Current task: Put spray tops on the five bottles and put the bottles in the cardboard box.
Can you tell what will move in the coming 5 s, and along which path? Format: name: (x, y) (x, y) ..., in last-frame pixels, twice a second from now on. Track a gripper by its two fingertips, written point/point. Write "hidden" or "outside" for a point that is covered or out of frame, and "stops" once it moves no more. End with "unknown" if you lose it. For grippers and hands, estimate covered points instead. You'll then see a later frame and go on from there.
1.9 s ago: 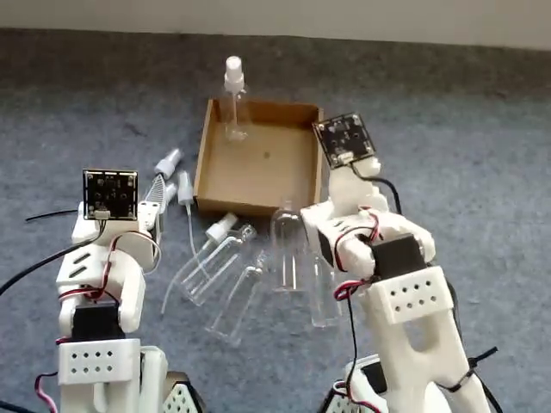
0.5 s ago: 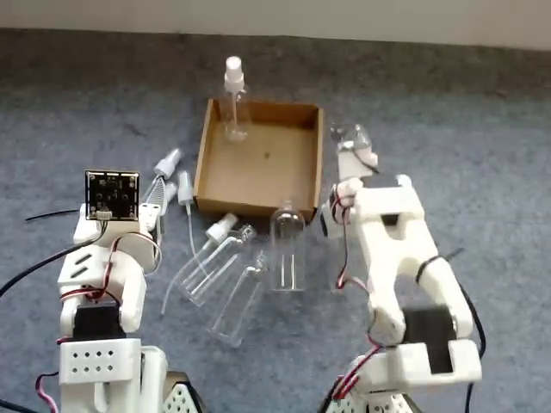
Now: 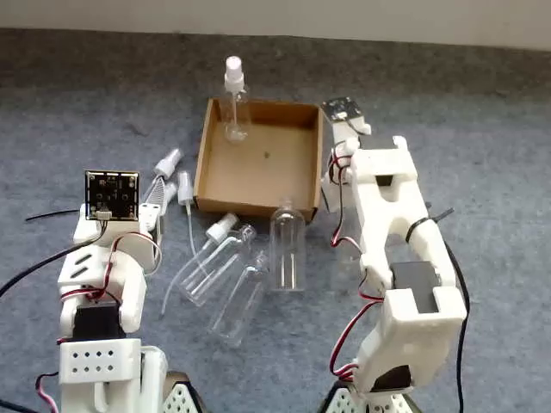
clear plastic bottle: (346, 247) (349, 235) (349, 226) (348, 224) (347, 228) (349, 232) (352, 234) (350, 235) (349, 235) (350, 220) (350, 217)
left gripper: (154, 176)/(162, 176) (154, 176)/(162, 176) (154, 176)/(162, 176) (154, 176)/(162, 176) (154, 176)/(162, 176) (154, 176)/(162, 176) (154, 176)/(162, 176) (154, 176)/(162, 176) (154, 176)/(162, 176) (143, 175)/(152, 174) (128, 172)/(145, 171)
right gripper: (333, 220)/(363, 217) (334, 219)/(362, 215) (333, 217)/(362, 214) (332, 211)/(361, 208) (331, 210)/(361, 206) (334, 210)/(364, 207) (338, 210)/(368, 207) (333, 212)/(365, 208) (333, 220)/(362, 215) (336, 199)/(367, 195) (334, 191)/(369, 185)

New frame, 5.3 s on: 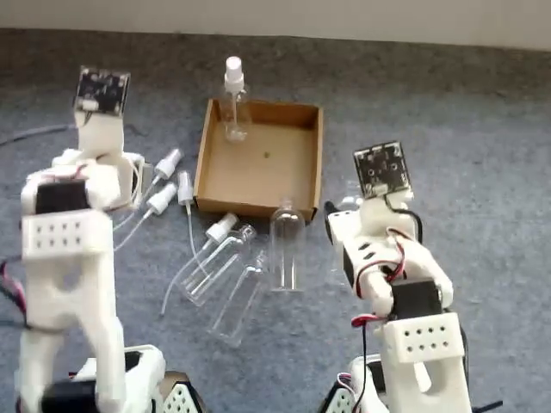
clear plastic bottle: (349, 231) (343, 240) (340, 245) (340, 245) (340, 245) (340, 245) (340, 245) (340, 245) (340, 244) (339, 243) (309, 216)
white spray top with tube: (158, 176) (158, 176) (158, 176) (156, 173) (153, 169) (152, 168) (152, 168) (154, 170) hidden hidden (115, 153)
left gripper: (119, 168)/(148, 167) (126, 159)/(153, 159) (136, 156)/(162, 157) (146, 161)/(168, 165) (146, 156)/(164, 166) (139, 140)/(155, 158) (152, 139)/(156, 165) (163, 156)/(166, 175) (146, 146)/(151, 159) (109, 118)/(119, 125) (117, 113)/(135, 116)
right gripper: (328, 202)/(368, 194) (322, 212)/(362, 203) (318, 219)/(358, 207) (318, 219)/(358, 207) (318, 219)/(358, 207) (318, 219)/(358, 207) (318, 219)/(358, 207) (318, 219)/(358, 207) (318, 217)/(358, 206) (318, 215)/(358, 205) (287, 190)/(325, 175)

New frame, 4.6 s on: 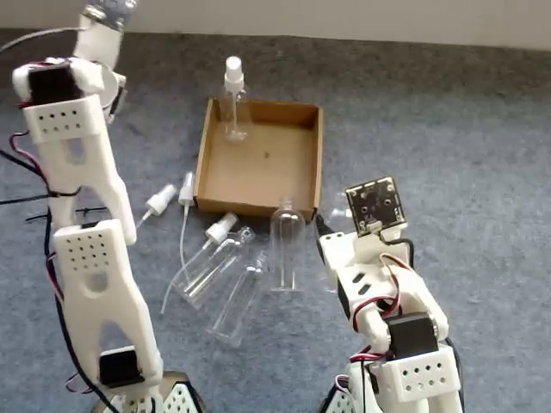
clear plastic bottle: (339, 243) (301, 209) (271, 215) (273, 225) (273, 225) (273, 225) (274, 227) (275, 229) (277, 228) stops
white spray top with tube: hidden (115, 153) (205, 93) (281, 83) (289, 100) (271, 95) (284, 123) (283, 144) (280, 158) (286, 175) (288, 179)
left gripper: (102, 112)/(113, 119) (121, 114)/(140, 115) (208, 47)/(240, 57) (284, 40)/(316, 51) (290, 62)/(319, 74) (269, 54)/(304, 65) (284, 84)/(315, 96) (281, 109)/(307, 120) (266, 117)/(296, 128) (260, 124)/(298, 135) (273, 139)/(301, 146)
right gripper: (318, 215)/(358, 205) (280, 184)/(317, 168) (247, 196)/(284, 175) (251, 211)/(287, 187) (251, 211)/(287, 187) (251, 208)/(287, 187) (253, 215)/(290, 192) (253, 218)/(288, 192) (256, 214)/(291, 190) (261, 211)/(297, 189) (262, 211)/(299, 189)

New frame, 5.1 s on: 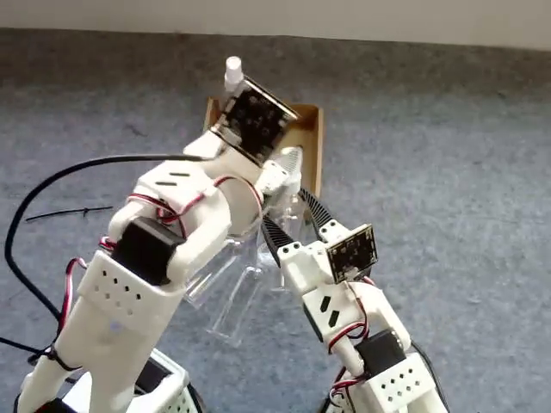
clear plastic bottle: (280, 227) (279, 229) (281, 219) (272, 183) (224, 172) (221, 191) (226, 182) (227, 163) (223, 143) (224, 135) (227, 136)
white spray top with tube: (288, 179) (287, 182) (289, 171) (281, 130) (222, 116) (223, 141) (232, 135) (227, 120) (224, 104) stops
left gripper: (277, 142)/(301, 148) (279, 148)/(301, 155) (242, 143)/(267, 152) (181, 178)/(221, 199) (191, 186)/(241, 219) (192, 185)/(238, 220) (174, 184)/(225, 209) (137, 179)/(196, 190) (108, 168)/(162, 171) (96, 163)/(148, 163) (96, 162)/(148, 162)
right gripper: (262, 211)/(299, 189) (261, 213)/(298, 191) (262, 198)/(302, 181) (252, 161)/(297, 145) (199, 152)/(241, 133) (197, 172)/(239, 153) (209, 161)/(247, 144) (208, 143)/(243, 129) (203, 125)/(238, 111) (203, 118)/(237, 104) (206, 118)/(239, 105)

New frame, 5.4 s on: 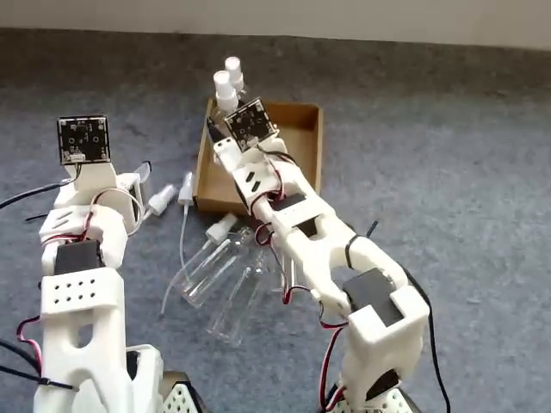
white spray top with tube: (226, 102) (223, 110) (222, 109) (225, 107) (226, 107) (226, 107) (230, 108) (232, 110) (231, 112) (226, 114) hidden
right gripper: (208, 119)/(241, 105) (207, 127)/(238, 112) (207, 127)/(238, 111) (208, 125)/(241, 109) (208, 125)/(241, 108) (208, 125)/(241, 108) (210, 125)/(249, 104) (211, 126)/(255, 103) (212, 130)/(254, 107) (210, 126)/(253, 101) (206, 112)/(252, 87)

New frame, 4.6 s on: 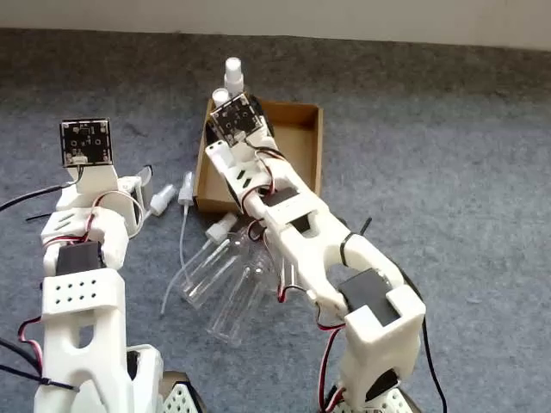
clear plastic bottle: (288, 246) (288, 246) (288, 246) (288, 246) (288, 246) (286, 246) (286, 246) (283, 247) (279, 248) (325, 238) (390, 262)
right gripper: (208, 122)/(252, 96) (206, 110)/(252, 85) (218, 132)/(263, 109) (240, 177)/(283, 157) (263, 222)/(303, 205) (264, 232)/(303, 216) (266, 236)/(303, 222) (265, 238)/(299, 226) (263, 242)/(294, 231) (309, 234)/(340, 225) (373, 251)/(404, 245)

